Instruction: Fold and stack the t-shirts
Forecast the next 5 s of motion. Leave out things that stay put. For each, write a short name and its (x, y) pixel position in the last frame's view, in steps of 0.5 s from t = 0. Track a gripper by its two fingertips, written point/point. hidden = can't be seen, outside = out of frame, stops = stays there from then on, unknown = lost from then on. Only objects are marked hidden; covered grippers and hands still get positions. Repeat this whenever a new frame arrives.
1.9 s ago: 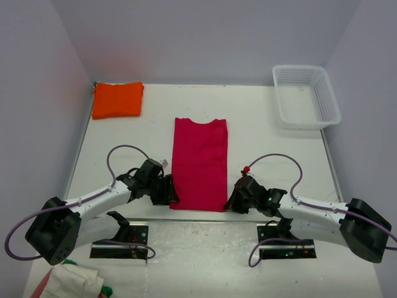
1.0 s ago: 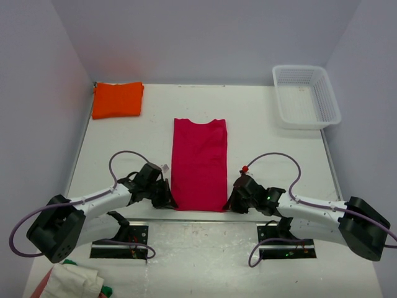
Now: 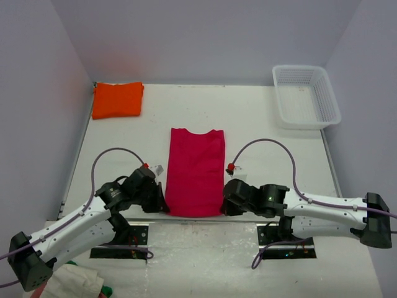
red t-shirt: (196, 174) (197, 157) (194, 148) stops
robot's left gripper: (169, 210)/(169, 210) (175, 152)/(175, 152) (171, 127)/(180, 126) (183, 106)/(183, 106) (186, 123)/(186, 123) (184, 123)/(184, 123) (184, 118)/(184, 118) (178, 113)/(178, 113) (177, 114)/(177, 114) (177, 117)/(177, 117) (175, 120)/(175, 120)
robot's right gripper: (221, 209)/(221, 209) (225, 157)/(225, 157) (213, 128)/(226, 128) (224, 116)/(224, 116) (211, 135)/(211, 135) (218, 139)/(218, 139) (229, 141)/(229, 141) (229, 131)/(232, 132) (221, 127)/(231, 129) (223, 128)/(223, 129) (229, 134)/(229, 134)

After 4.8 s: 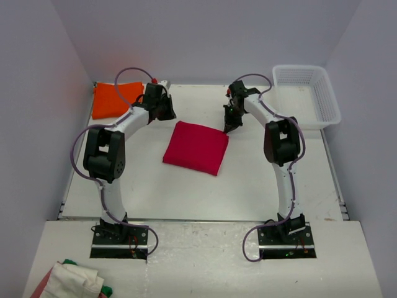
red t-shirt: (196, 148) (197, 148) (199, 149) (200, 150) (202, 151) (202, 152) (201, 152) (201, 152) (201, 153) (198, 154) (197, 156)
robot's left gripper: (176, 117)/(176, 117) (181, 128)/(181, 128) (179, 129)/(179, 129) (169, 149)/(169, 149) (171, 152)/(171, 152) (168, 154)/(168, 154) (176, 154)/(176, 154) (185, 128)/(185, 128) (189, 132)/(189, 132) (185, 135)/(185, 135) (175, 149)/(175, 149)
robot's right gripper: (226, 133)/(226, 133) (230, 133)/(230, 133) (231, 135)/(231, 135) (231, 133)/(231, 133) (237, 143)/(237, 143) (233, 144)/(243, 146) (229, 136)/(232, 136) (205, 165)/(205, 165) (204, 173)/(204, 173) (210, 175)/(210, 175) (221, 170)/(221, 170)

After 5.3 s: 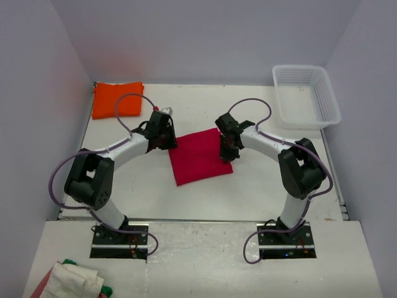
red t-shirt: (200, 156) (200, 156) (200, 156) (200, 156) (200, 156) (200, 156) (206, 155) (205, 148) (192, 133) (165, 112) (149, 99)
robot's left gripper: (175, 146)/(177, 146) (162, 149)/(178, 146) (163, 174)/(177, 171) (166, 171)/(179, 167) (166, 165)/(178, 160) (168, 164)/(178, 159) (181, 161)/(190, 156) (199, 155)/(199, 155) (176, 120)/(176, 120) (150, 98)/(150, 98) (137, 82)/(137, 82)
robot's right gripper: (224, 162)/(224, 162) (217, 144)/(234, 144) (228, 157)/(246, 155) (232, 161)/(250, 159) (233, 161)/(251, 159) (237, 162)/(254, 160) (238, 161)/(256, 159) (241, 162)/(259, 160) (237, 166)/(254, 164) (234, 174)/(249, 171) (230, 178)/(245, 174)

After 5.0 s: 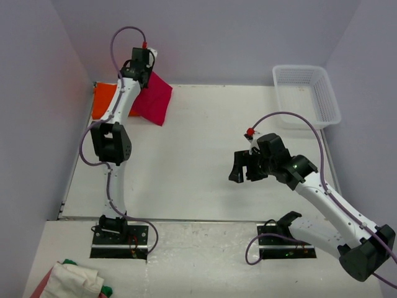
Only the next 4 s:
red t-shirt: (150, 99) (140, 94) (137, 90) (137, 86) (135, 86) (122, 90) (112, 96) stops
robot's left gripper: (138, 83)/(138, 83) (129, 79)/(129, 79) (126, 73)/(126, 73) (126, 71)/(126, 71) (124, 68)/(124, 68) (109, 75)/(109, 75) (94, 90)/(112, 91) (84, 52)/(103, 50) (133, 79)/(133, 79)

